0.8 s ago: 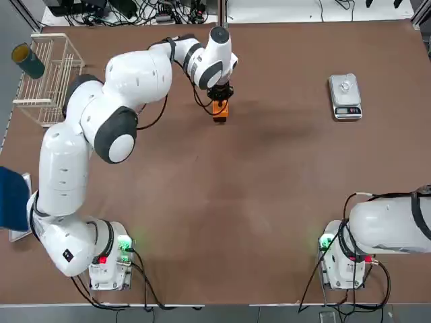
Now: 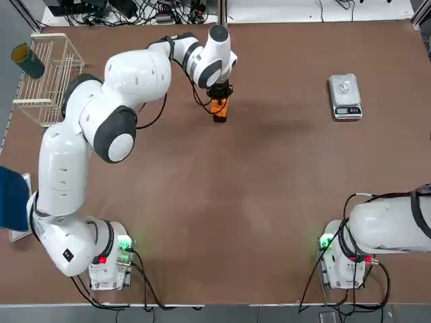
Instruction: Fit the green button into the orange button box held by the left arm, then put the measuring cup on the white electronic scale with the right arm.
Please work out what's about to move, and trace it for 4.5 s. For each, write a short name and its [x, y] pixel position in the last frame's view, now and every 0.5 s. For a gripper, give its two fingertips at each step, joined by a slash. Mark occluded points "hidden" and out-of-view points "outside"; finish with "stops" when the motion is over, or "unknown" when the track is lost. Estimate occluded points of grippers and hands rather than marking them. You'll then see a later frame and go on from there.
left gripper: [220, 104]/[221, 98] [220, 104]/[221, 98] [220, 104]/[221, 98] [220, 104]/[221, 97] [219, 102]/[221, 94] [212, 89]/[214, 81] [180, 52]/[184, 44] [141, 27]/[145, 20] outside outside

